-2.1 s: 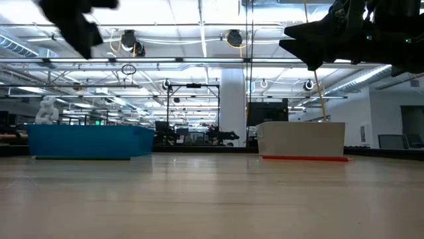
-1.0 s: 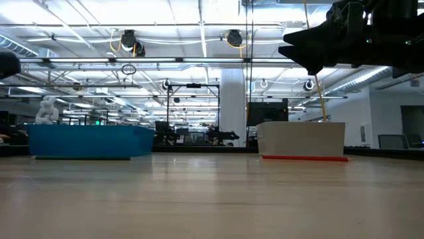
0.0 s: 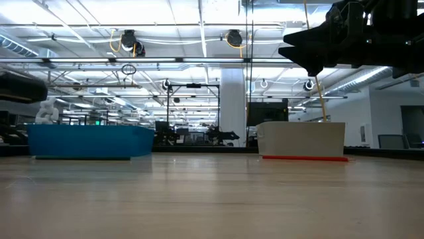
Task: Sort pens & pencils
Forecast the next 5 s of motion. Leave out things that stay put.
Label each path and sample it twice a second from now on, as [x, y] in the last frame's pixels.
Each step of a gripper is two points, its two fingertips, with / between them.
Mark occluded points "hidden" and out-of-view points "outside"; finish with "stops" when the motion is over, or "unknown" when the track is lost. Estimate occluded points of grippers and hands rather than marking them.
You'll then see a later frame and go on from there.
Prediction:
black pen: hidden [58, 57] [170, 8] [156, 39] [156, 42] [155, 45] [140, 78] hidden hidden hidden hidden
robot's left gripper: outside [43, 74]/[39, 73] [171, 24]/[171, 23] [157, 53]/[157, 53] [157, 57]/[156, 56] [157, 57]/[157, 57] [138, 90]/[138, 90] [109, 125]/[109, 125] [99, 139]/[101, 139] [97, 133]/[102, 135] [144, 73]/[149, 69]
robot's right gripper: [282, 39]/[279, 50] [282, 39]/[279, 51] [282, 45]/[278, 55] [282, 49]/[278, 56] stops

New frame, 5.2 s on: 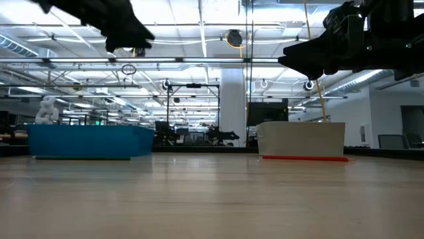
robot's left gripper: [152, 45]/[155, 38] [138, 36]/[135, 27] [137, 37]/[135, 27] [138, 38]/[135, 28] stops
robot's right gripper: [282, 51]/[279, 59] [282, 50]/[278, 59] [282, 50]/[278, 59] [282, 51]/[279, 60] [282, 51]/[279, 60] [280, 81]/[280, 84] [279, 90]/[279, 90] [309, 123]/[309, 123] outside outside outside

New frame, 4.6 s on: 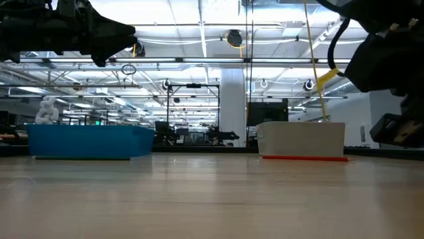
orange pencil: hidden hidden hidden [423, 172] [409, 175] [391, 175] stops
robot's left gripper: [138, 39]/[135, 29] [138, 40]/[135, 31] [138, 41]/[135, 32] [138, 41]/[135, 32] [138, 41]/[135, 32] [138, 41]/[135, 32] [138, 41]/[135, 32] [138, 43]/[136, 34] [138, 44]/[137, 36] [138, 52]/[137, 44] [138, 54]/[137, 46]
robot's right gripper: outside outside outside outside outside outside [404, 103]/[404, 103] [384, 112]/[364, 119] outside/[386, 141] outside/[385, 160] outside/[408, 177]

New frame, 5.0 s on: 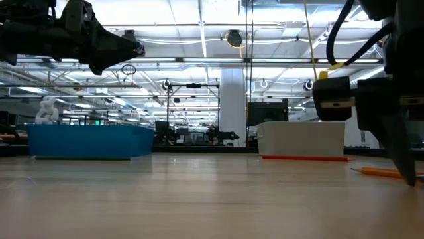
black pen: [421, 179] hidden [288, 165] [229, 77] [202, 35] [197, 25] [195, 22] stops
robot's left gripper: [138, 54]/[137, 46] [138, 54]/[137, 46] [138, 53]/[137, 46] [138, 53]/[137, 46] [141, 29]/[136, 21] [176, 40]/[174, 33] [180, 24]/[177, 14] [204, 26]/[203, 17] [201, 26]/[200, 17] [200, 20]/[200, 18] [200, 21]/[200, 20]
robot's right gripper: outside/[408, 177] outside/[416, 180] [312, 159]/[310, 159] [236, 112]/[235, 112] [210, 45]/[210, 45] [207, 45]/[207, 45] [206, 44]/[207, 44] [206, 43]/[206, 44] [206, 41]/[206, 41] [206, 41]/[206, 41] [206, 43]/[207, 46]

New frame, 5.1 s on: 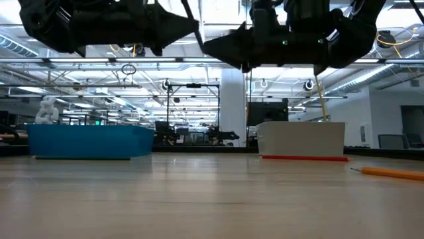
black pen: [193, 21] [151, 31] [133, 42] [128, 61] [108, 101] [110, 117] hidden hidden hidden hidden hidden
robot's left gripper: [197, 26]/[197, 24] [155, 45]/[155, 44] [136, 53]/[136, 52] [135, 65]/[135, 64] [105, 107]/[107, 107] [102, 124]/[105, 125] [108, 116]/[115, 117] [161, 55]/[162, 51] [138, 32]/[138, 32] [137, 38]/[137, 38] [137, 45]/[137, 45]
robot's right gripper: [206, 48]/[208, 53] [227, 37]/[227, 46] [250, 37]/[249, 44] [251, 38]/[249, 45] [250, 36]/[249, 43] [250, 37]/[249, 43] [250, 37]/[249, 43] [250, 37]/[249, 43] [250, 34]/[249, 40] [250, 36]/[249, 44] [261, 93]/[263, 96]

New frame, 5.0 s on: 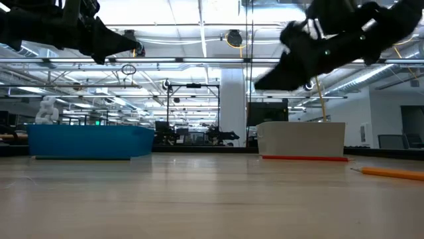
red pencil: [307, 158] [307, 158] [307, 158] [308, 158] [308, 160] [301, 165] [297, 168] stops
robot's right gripper: [256, 85]/[259, 89] [302, 138]/[305, 136] [326, 162]/[328, 159] [342, 171]/[342, 170] [331, 161]/[331, 161] [307, 122]/[307, 122] [329, 92]/[329, 92] [384, 139]/[363, 144] [376, 160]/[360, 158] [370, 171]/[356, 168] [366, 176]/[365, 176]

